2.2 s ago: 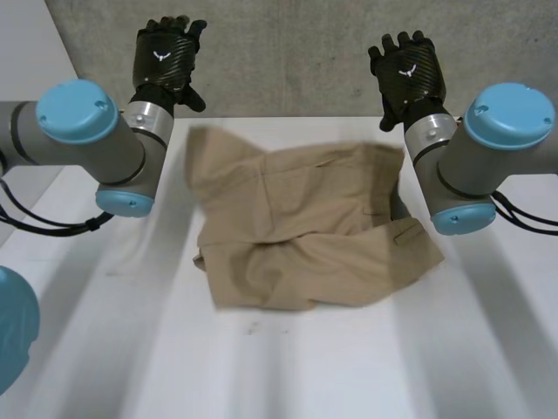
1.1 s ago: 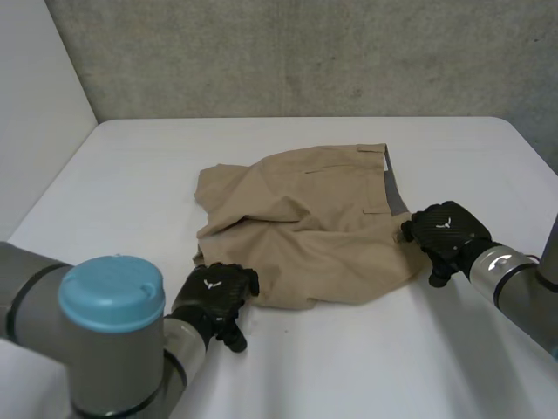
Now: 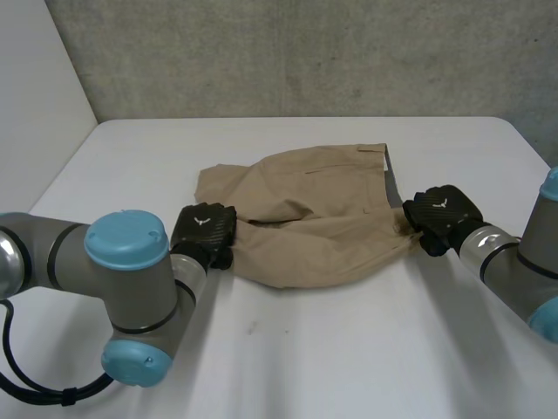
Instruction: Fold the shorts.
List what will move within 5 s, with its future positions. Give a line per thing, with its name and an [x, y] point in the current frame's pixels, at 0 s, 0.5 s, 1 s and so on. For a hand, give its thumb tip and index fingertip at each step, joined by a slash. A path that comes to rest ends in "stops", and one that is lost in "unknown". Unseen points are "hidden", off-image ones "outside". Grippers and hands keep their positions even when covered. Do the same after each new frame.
khaki shorts: [308, 217] [300, 222] [294, 243] [292, 243] [291, 246] [292, 242] [294, 221] [295, 266] [295, 311] [291, 313] [282, 292]
left robot hand: [227, 263]/[233, 240] [201, 249]/[206, 230] [193, 280]/[200, 260] [180, 297]/[193, 249] [185, 356]/[200, 312] [186, 325]/[196, 291] [163, 268]/[172, 238] [131, 265]/[143, 233] [131, 275]/[144, 244] [168, 265]/[176, 242] [169, 229]/[175, 209]
right robot hand: [427, 247]/[413, 227] [422, 262]/[410, 245] [407, 284]/[394, 265] [419, 268]/[408, 248] [413, 275]/[402, 255] [414, 271]/[403, 251] [425, 247]/[413, 227] [449, 255]/[423, 221] [451, 289]/[417, 238] [426, 361]/[390, 301] [423, 355]/[390, 308]

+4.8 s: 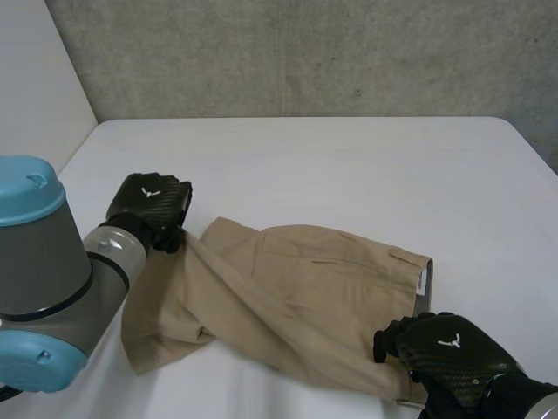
khaki shorts: [286, 306] [277, 272] [296, 48] [287, 248] [314, 304] [312, 299] [312, 299] [312, 299] [313, 299] stops
left robot hand: [175, 246]/[181, 226] [160, 204]/[165, 182] outside [144, 308]/[152, 280] [124, 366]/[134, 341] [160, 306]/[172, 269] [162, 238]/[181, 174] [193, 245]/[204, 216] [218, 238]/[226, 214] [235, 222]/[241, 201] [250, 212]/[262, 176]
right robot hand: [424, 417]/[379, 359] [423, 258]/[406, 233] [464, 5]/[452, 0] [423, 278]/[398, 248] [486, 373]/[437, 326] [477, 367]/[437, 328] [474, 369]/[432, 325] [471, 363]/[428, 318] [470, 362]/[428, 317] [469, 357]/[429, 312] [467, 354]/[428, 308]

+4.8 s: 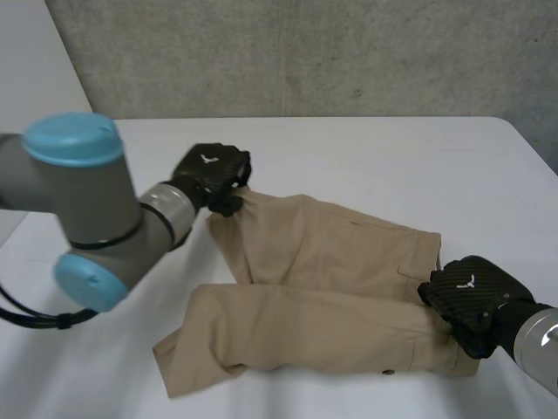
left robot hand: [237, 204]/[243, 183] [269, 223]/[289, 166] [221, 237]/[233, 207] [200, 258]/[209, 233] [232, 253]/[244, 222] [257, 243]/[267, 218] [214, 265]/[222, 245] [193, 235]/[199, 214] [196, 222]/[201, 202] [181, 236]/[188, 205] [167, 247]/[176, 203]
right robot hand: [467, 350]/[430, 305] [466, 359]/[426, 313] [463, 362]/[425, 317] [462, 365]/[423, 320] [462, 366]/[423, 321] [462, 366]/[423, 321] [462, 365]/[423, 321] [460, 369]/[421, 325] [458, 373]/[418, 329] stops

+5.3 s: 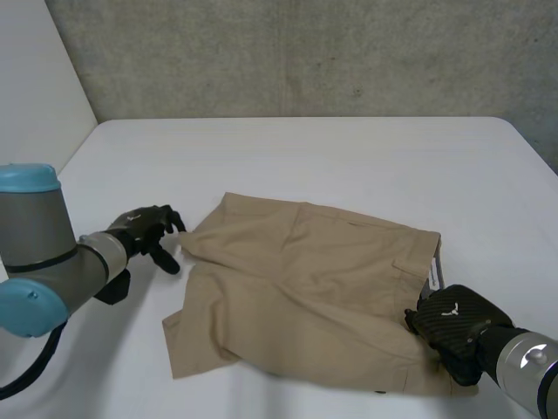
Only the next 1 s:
left robot hand: [174, 270]/[183, 230] [179, 264]/[183, 237] [158, 287]/[164, 266]

